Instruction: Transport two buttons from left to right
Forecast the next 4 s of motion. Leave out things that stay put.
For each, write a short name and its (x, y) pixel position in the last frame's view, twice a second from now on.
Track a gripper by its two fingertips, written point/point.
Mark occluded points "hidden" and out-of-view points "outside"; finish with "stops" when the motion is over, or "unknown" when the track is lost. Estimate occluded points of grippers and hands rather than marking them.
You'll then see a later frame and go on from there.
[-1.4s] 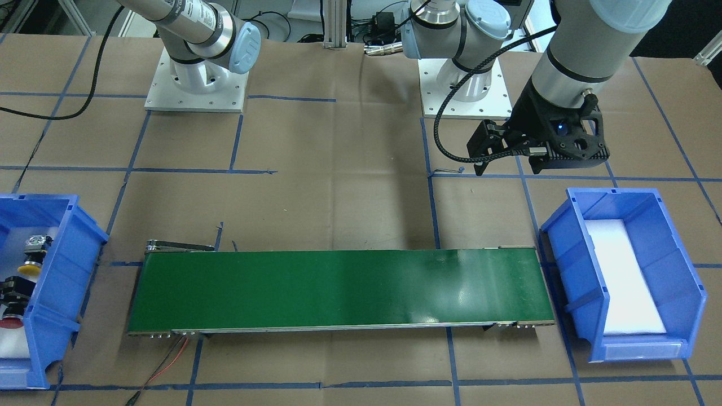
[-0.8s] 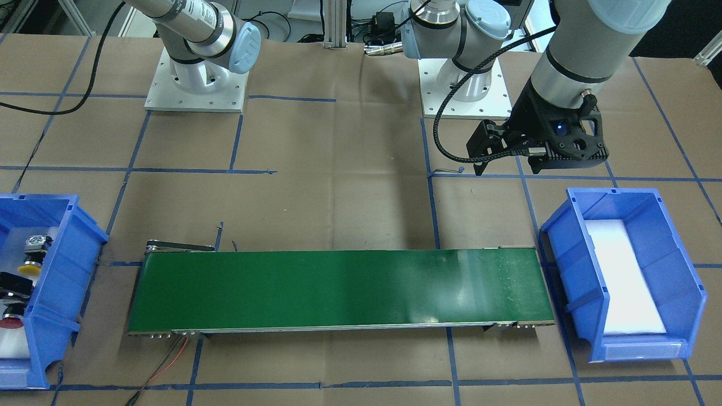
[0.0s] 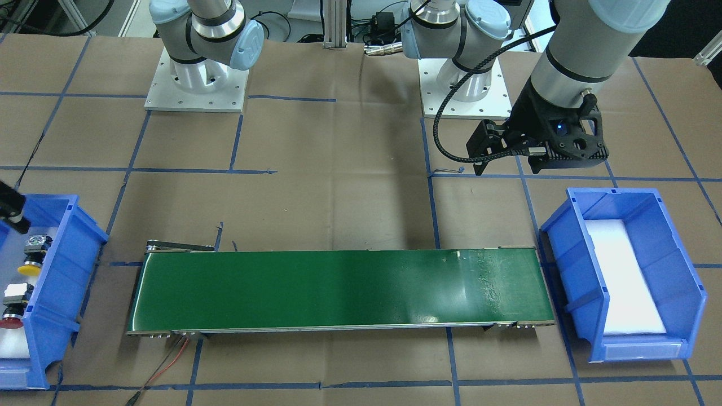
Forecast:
robot's right gripper: (30, 224)/outside (134, 184)/(78, 187) (192, 172)/(136, 169) (205, 158)/(150, 155) stops

